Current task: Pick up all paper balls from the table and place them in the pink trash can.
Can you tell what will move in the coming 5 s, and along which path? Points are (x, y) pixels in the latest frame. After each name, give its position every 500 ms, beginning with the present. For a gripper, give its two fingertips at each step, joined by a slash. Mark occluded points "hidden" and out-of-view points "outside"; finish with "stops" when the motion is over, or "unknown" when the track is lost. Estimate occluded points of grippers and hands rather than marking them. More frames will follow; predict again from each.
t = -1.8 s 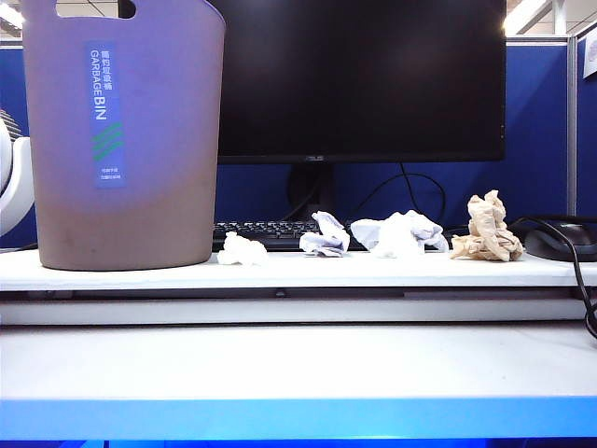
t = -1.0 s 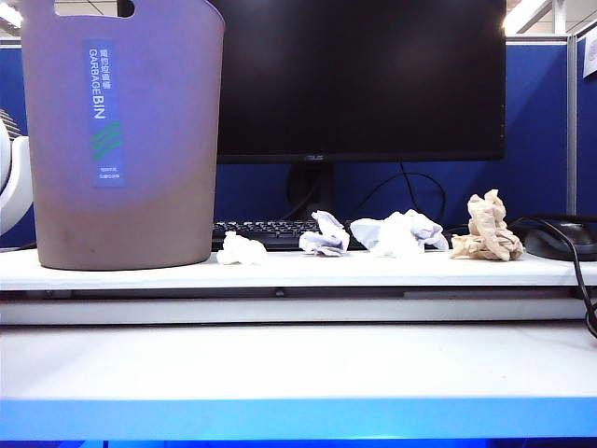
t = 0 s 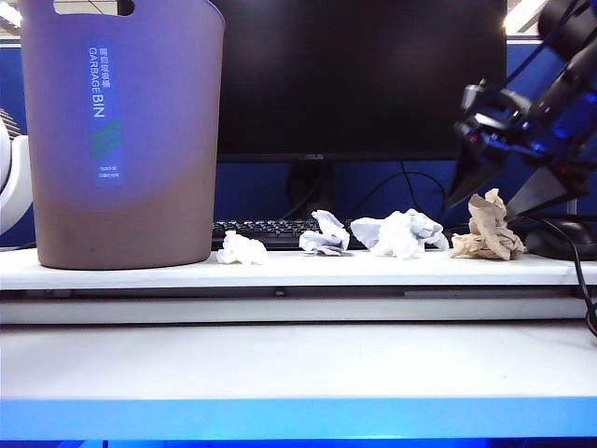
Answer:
brown paper ball: (486, 231) (474, 213) (369, 68) hidden hidden hidden hidden hidden hidden hidden hidden
small white paper ball: (242, 250) (242, 250) (242, 250) (242, 250) (242, 250) (242, 250) (242, 250) (242, 250) (237, 245) (245, 158) (261, 37)
robot's right gripper: (447, 201)/(502, 215) (458, 239)/(460, 239) (350, 72)/(352, 74) outside outside outside (240, 162)/(288, 187) (223, 212)/(272, 221) (227, 248)/(268, 248) (256, 212)/(258, 212) outside

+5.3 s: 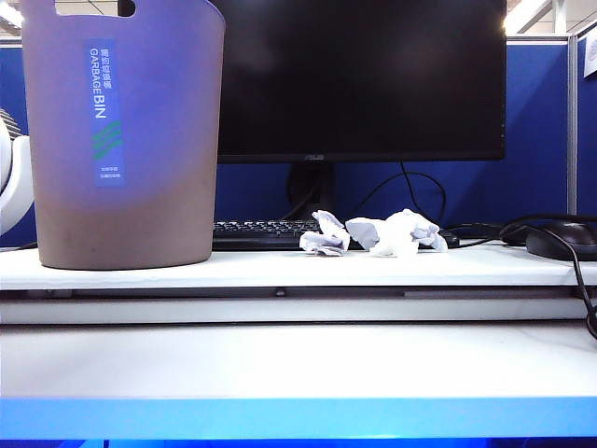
bluish-white paper ball: (326, 236) (326, 236) (326, 236) (326, 237) (329, 230) (322, 115) (220, 6) (110, 9) hidden hidden hidden
wide bluish-white paper ball: (396, 231) (396, 231) (396, 231) (396, 231) (396, 231) (396, 231) (396, 231) (396, 231) (396, 231) (394, 232) (386, 220)
robot's right gripper: outside outside (307, 146)/(354, 136) (300, 255)/(344, 236) (326, 238)/(327, 238) (317, 99)/(320, 98) outside outside (364, 74)/(412, 64) (364, 225)/(410, 214) (377, 250)/(403, 241)

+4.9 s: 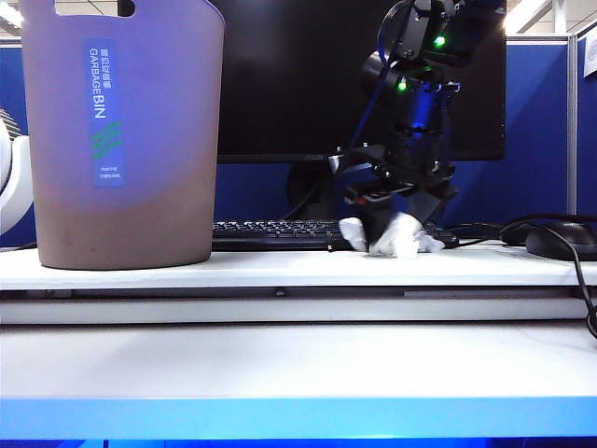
wide bluish-white paper ball: (389, 235) (371, 157) (305, 19) hidden hidden hidden hidden hidden hidden hidden hidden
white tissue paper ball: (399, 237) (422, 241) (422, 241) (422, 241) (422, 241) (422, 241) (424, 241) (428, 241) (436, 242) (430, 242) (400, 215)
robot's right gripper: (367, 252)/(410, 237) (375, 179)/(378, 179) outside outside outside/(389, 12) (394, 190)/(444, 181) (412, 244)/(461, 224) (416, 237)/(449, 226) (418, 241)/(444, 233) (424, 252)/(429, 250) (402, 231)/(404, 230)

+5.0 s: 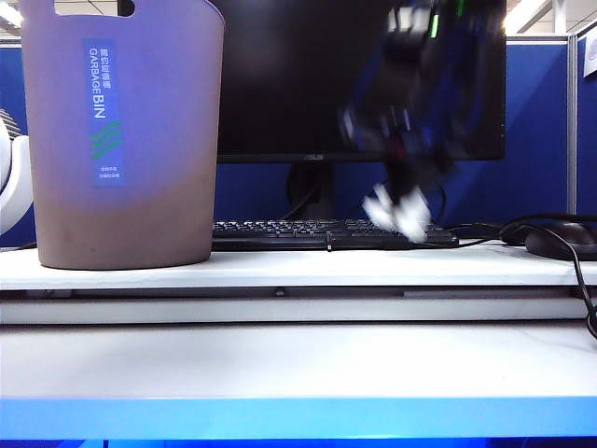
white tissue paper ball: (398, 213) (334, 53) hidden hidden hidden hidden hidden hidden hidden hidden hidden
robot's right gripper: (397, 224)/(400, 224) outside outside outside outside outside outside outside outside outside outside

